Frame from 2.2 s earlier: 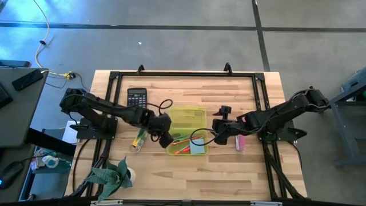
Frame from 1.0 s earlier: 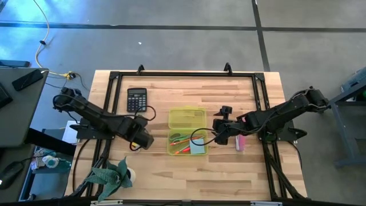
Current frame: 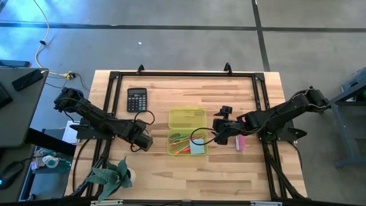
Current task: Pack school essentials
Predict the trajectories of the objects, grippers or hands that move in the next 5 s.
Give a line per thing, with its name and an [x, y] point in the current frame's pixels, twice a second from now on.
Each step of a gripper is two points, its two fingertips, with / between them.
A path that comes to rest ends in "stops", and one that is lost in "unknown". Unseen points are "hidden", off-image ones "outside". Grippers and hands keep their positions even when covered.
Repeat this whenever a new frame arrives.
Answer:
yellow crayon box: [139, 140] [144, 139] [149, 137] [159, 136] [173, 134] [176, 131] [175, 127] [173, 125] [170, 124] stops
robot's left gripper: [134, 136]/[141, 141] [138, 139]/[142, 142] [141, 140]/[143, 142] [155, 136]/[156, 138] [171, 136]/[171, 139] [174, 131]/[174, 134] [172, 123]/[173, 126] [169, 124]/[169, 126] [166, 121]/[166, 123] [169, 122]/[169, 123] [170, 123]/[170, 123]
robot's right gripper: [211, 131]/[214, 116] [211, 131]/[214, 116] [211, 131]/[214, 116] [211, 131]/[214, 116] [211, 131]/[214, 116] [211, 131]/[214, 116] [209, 131]/[213, 116] [203, 129]/[209, 115] [194, 122]/[197, 109] [187, 121]/[190, 115] [181, 124]/[185, 119]

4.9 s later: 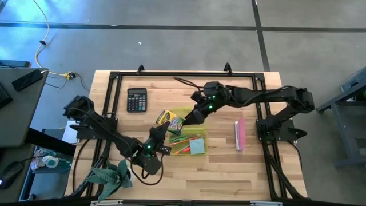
yellow crayon box: [171, 122] [172, 123] [171, 124] [171, 125] [171, 126] [173, 125] [175, 124] [177, 124] [178, 123] [183, 125] [189, 126]
robot's left gripper: [170, 122]/[170, 123] [171, 123]/[171, 124] [171, 123]/[171, 124] [171, 124]/[171, 124] [173, 124]/[172, 126] [171, 122]/[172, 125] [170, 122]/[172, 125] [171, 121]/[173, 125] [171, 120]/[174, 125] [176, 126]/[179, 132] [178, 126]/[180, 133]
robot's right gripper: [183, 123]/[186, 118] [180, 125]/[182, 121] [180, 128]/[181, 125] [180, 129]/[181, 126] [180, 129]/[181, 127] [180, 129]/[181, 127] [181, 128]/[182, 126] [184, 123]/[185, 121] [185, 123]/[186, 121] [188, 122]/[189, 120] [193, 124]/[194, 121]

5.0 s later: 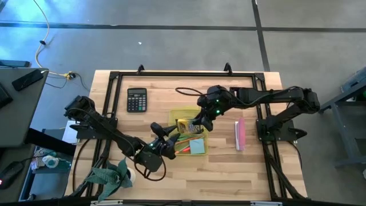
yellow crayon box: [189, 126] [190, 131] [192, 137] [193, 140] [193, 142] [192, 143] stops
robot's left gripper: [178, 126]/[180, 133] [177, 130]/[179, 137] [182, 131]/[184, 140] [181, 137]/[181, 146] [176, 146]/[176, 155] [174, 149]/[174, 158] [170, 151]/[170, 160] [169, 152]/[170, 160] [170, 151]/[170, 160] [171, 158]/[171, 165] [169, 165]/[169, 165]
robot's right gripper: [193, 124]/[194, 121] [195, 132]/[195, 130] [197, 134]/[197, 133] [194, 138]/[195, 136] [195, 139]/[196, 137] [195, 139]/[196, 136] [195, 133]/[195, 130] [197, 113]/[198, 109] [200, 99]/[203, 95] [204, 100]/[206, 98] [204, 103]/[205, 102]

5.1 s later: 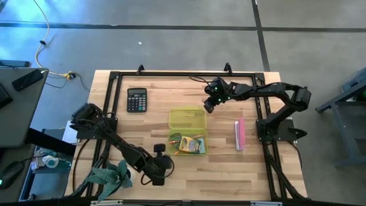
robot's left gripper: [170, 165]/[170, 165] [172, 162]/[172, 162] [172, 162]/[172, 162] [174, 160]/[174, 160] [174, 160]/[174, 160] [175, 161]/[175, 161] [174, 160]/[174, 160] [172, 159]/[172, 159] [170, 161]/[170, 161] [168, 157]/[168, 157] [164, 148]/[164, 148]
robot's right gripper: [204, 103]/[205, 103] [203, 105]/[205, 102] [203, 111]/[205, 108] stops

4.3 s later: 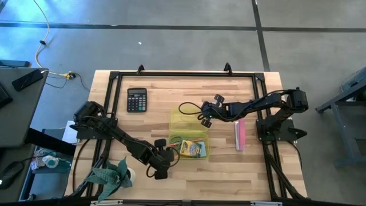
robot's left gripper: [170, 161]/[170, 161] [165, 152]/[165, 152] [162, 140]/[162, 140] [161, 124]/[161, 124] [161, 118]/[161, 118] [162, 110]/[162, 110] [167, 109]/[167, 109] [174, 114]/[174, 114] [174, 118]/[174, 118] stops
robot's right gripper: [205, 108]/[205, 108] [204, 108]/[204, 108] [203, 108]/[203, 108] [204, 110]/[204, 110] [204, 111]/[204, 111] [205, 111]/[205, 111] [204, 110]/[204, 110] [203, 110]/[203, 110] [203, 110]/[203, 110] [203, 110]/[203, 109] [200, 115]/[203, 110]

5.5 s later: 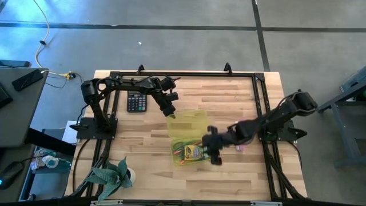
yellow crayon box: [194, 153] [194, 153] [193, 150] [193, 149] [193, 148] [193, 147] [193, 147] [193, 146] [192, 143] [191, 140] [191, 139]
robot's left gripper: [175, 118]/[175, 118] [175, 118]/[175, 118] [176, 118]/[176, 118] [176, 124]/[176, 124] [175, 133]/[175, 133] [175, 137]/[175, 137] [175, 137]/[175, 137] [174, 136]/[174, 136] [175, 133]/[175, 133] [175, 128]/[175, 128] [177, 121]/[177, 121]
robot's right gripper: [202, 151]/[202, 146] [200, 171]/[199, 166] [194, 168]/[194, 163] [191, 162]/[192, 157] [189, 157]/[191, 152] [190, 157]/[191, 152] [196, 161]/[196, 156] [203, 165]/[203, 159] [195, 137]/[196, 132] stops

